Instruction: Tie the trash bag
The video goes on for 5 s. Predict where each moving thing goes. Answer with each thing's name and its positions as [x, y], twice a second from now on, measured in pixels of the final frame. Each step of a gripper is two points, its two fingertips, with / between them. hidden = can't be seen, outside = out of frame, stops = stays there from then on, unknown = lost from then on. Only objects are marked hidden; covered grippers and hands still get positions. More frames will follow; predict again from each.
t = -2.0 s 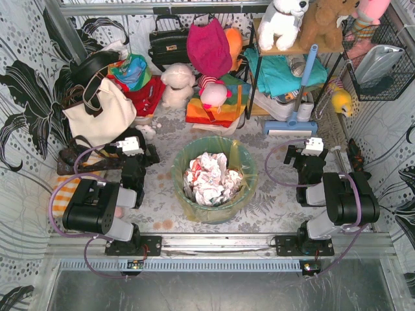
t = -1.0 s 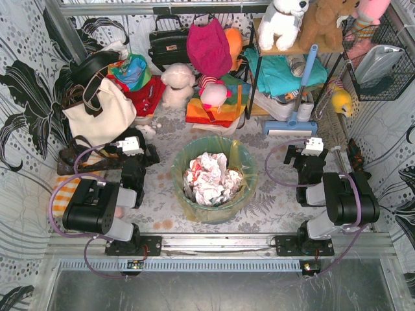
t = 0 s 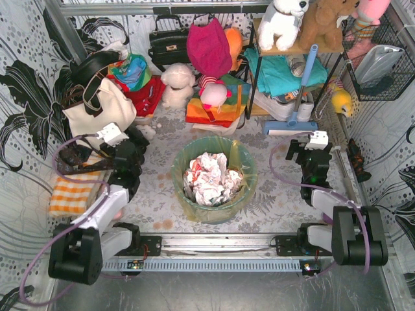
robot's left gripper: [118, 141]/[138, 130] [137, 166]/[155, 155] [160, 189]/[176, 178] [166, 212]/[180, 201] [176, 208]/[185, 203] [183, 205]/[188, 203] [187, 200]/[187, 200] [188, 192]/[188, 192] [191, 189]/[191, 189] stops
robot's right gripper: [292, 143]/[315, 145] [281, 143]/[301, 145] [270, 155]/[285, 157] [268, 160]/[282, 162] [267, 161]/[282, 163] [267, 161]/[281, 164] [264, 164]/[274, 166] [252, 181]/[259, 183] [252, 194]/[256, 196] [248, 194]/[251, 199] [247, 195]/[248, 199]

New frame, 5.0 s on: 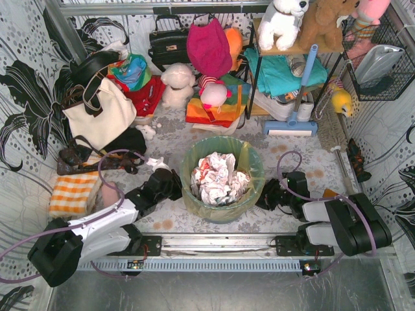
yellow trash bag with crumpled paper: [222, 179] [222, 179] [222, 179] [223, 179] [223, 175] [223, 172] [224, 173] [225, 174] [227, 173] [227, 173] [223, 171]
robot's left gripper: [192, 188]/[192, 188] [190, 187]/[190, 187] [182, 188]/[182, 188] [176, 186]/[176, 186] [170, 172]/[170, 172] [175, 161]/[175, 161] [184, 145]/[184, 145] [169, 181]/[177, 177] [181, 195]/[190, 190] [189, 190]/[189, 190] [181, 173]/[181, 173]
robot's right gripper: [247, 196]/[249, 200] [248, 194]/[248, 194] [256, 189]/[256, 189] [269, 180]/[269, 180] [277, 163]/[277, 163] [271, 153]/[271, 153] [258, 138]/[258, 138] [259, 144]/[259, 144] stops

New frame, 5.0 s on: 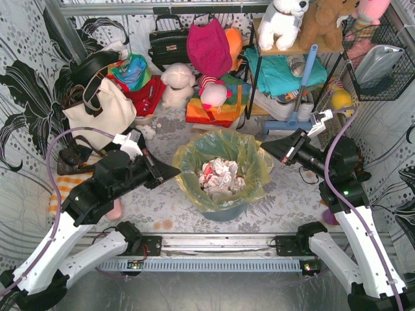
yellow trash bag with crumpled paper: [222, 170] [220, 158] [222, 149] [220, 148] [216, 152] [215, 154] [216, 149] [214, 146] [210, 147] [210, 148] [213, 143]
teal trash bin: [222, 178] [219, 170] [219, 161] [219, 157] [221, 156] [222, 156] [220, 156] stops
robot's left gripper: [180, 171]/[180, 171] [185, 143]/[185, 143] [190, 131]/[190, 131] [187, 135]/[187, 135] [181, 154]/[181, 154] [193, 163]/[193, 163] [193, 125]/[193, 125] [181, 116]/[181, 116] [185, 123]/[185, 123] [186, 129]/[186, 129] [186, 130]/[186, 130]
robot's right gripper: [261, 144]/[261, 144] [257, 136]/[257, 136] [254, 127]/[254, 127] [250, 126]/[250, 126] [213, 156]/[213, 156] [211, 155]/[211, 155] [221, 143]/[221, 143] [235, 135]/[235, 135] [223, 163]/[223, 163] [224, 175]/[224, 175] [219, 132]/[219, 132]

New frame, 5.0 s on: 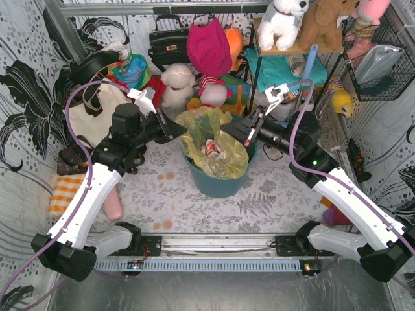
yellow trash bag with crumpled paper: [213, 143] [213, 140] [213, 139] [215, 139] [217, 139] [219, 137] [221, 130] [219, 136] [220, 136] [219, 136] [216, 137]
robot's left gripper: [186, 129]/[186, 129] [182, 125]/[182, 125] [181, 110]/[181, 110] [194, 88]/[194, 88] [193, 111]/[193, 111] [191, 82]/[191, 82] [187, 60]/[188, 61] [178, 95]/[187, 95] [195, 109]/[200, 109] [218, 66]/[219, 72] [212, 94]/[217, 96]
robot's right gripper: [221, 126]/[221, 126] [234, 113]/[234, 113] [235, 99]/[235, 99] [228, 85]/[228, 85] [244, 106]/[244, 106] [249, 83]/[249, 83] [263, 70]/[263, 70] [246, 101]/[261, 94] [237, 109]/[247, 102] [241, 65]/[246, 59] [240, 95]/[250, 87]

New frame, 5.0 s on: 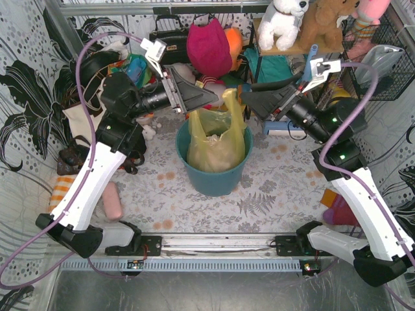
yellow trash bag with crumpled paper: [216, 137] [213, 137] [213, 138] [213, 138] [213, 137] [216, 138] [215, 139] [215, 139] [214, 139] [206, 131] [206, 127]
teal trash bin: [214, 152] [214, 152] [214, 152] [214, 152] [214, 153] [213, 162] [213, 163] [213, 163] [212, 162] [204, 156] [204, 154]
robot's left gripper: [212, 92]/[216, 95] [204, 100]/[210, 103] [201, 109]/[206, 113] [200, 113]/[205, 117] [207, 95]/[208, 97] [198, 82]/[200, 83] [193, 79]/[198, 81] [192, 79]/[197, 81] [191, 79]/[193, 79] [178, 79]/[178, 79] [189, 57]/[189, 57]
robot's right gripper: [242, 93]/[251, 85] [230, 103]/[238, 95] [231, 117]/[235, 104] [217, 114]/[217, 104] [218, 93]/[218, 92] [241, 88]/[241, 88] [235, 94]/[239, 88] [231, 83]/[235, 77] [231, 75]/[231, 75] [234, 74]/[234, 74] [234, 52]/[234, 52]

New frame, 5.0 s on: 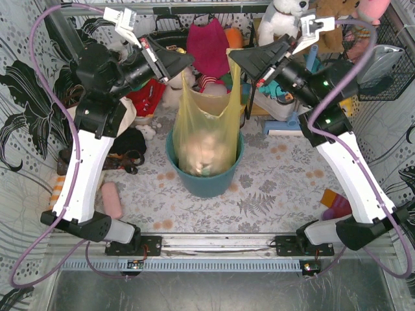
teal trash bin: [204, 154] [206, 150] [208, 143] stops
robot's left gripper: [190, 56]/[190, 56] [196, 62]/[196, 62] [184, 74]/[186, 75] [168, 65]/[177, 67] [171, 83]/[184, 84] [160, 94]/[178, 93] [168, 79]/[176, 90] [208, 96]/[214, 103] [201, 97]/[210, 103] [207, 99]/[215, 105] [208, 98]/[216, 103]
robot's right gripper: [232, 52]/[232, 52] [227, 64]/[227, 64] [230, 69]/[230, 69] [230, 71]/[234, 68] [231, 75]/[241, 66] [219, 77]/[230, 63] [217, 80]/[226, 66] [214, 82]/[226, 67] [213, 78]/[225, 65] [215, 77]/[224, 67] [222, 65]/[222, 65]

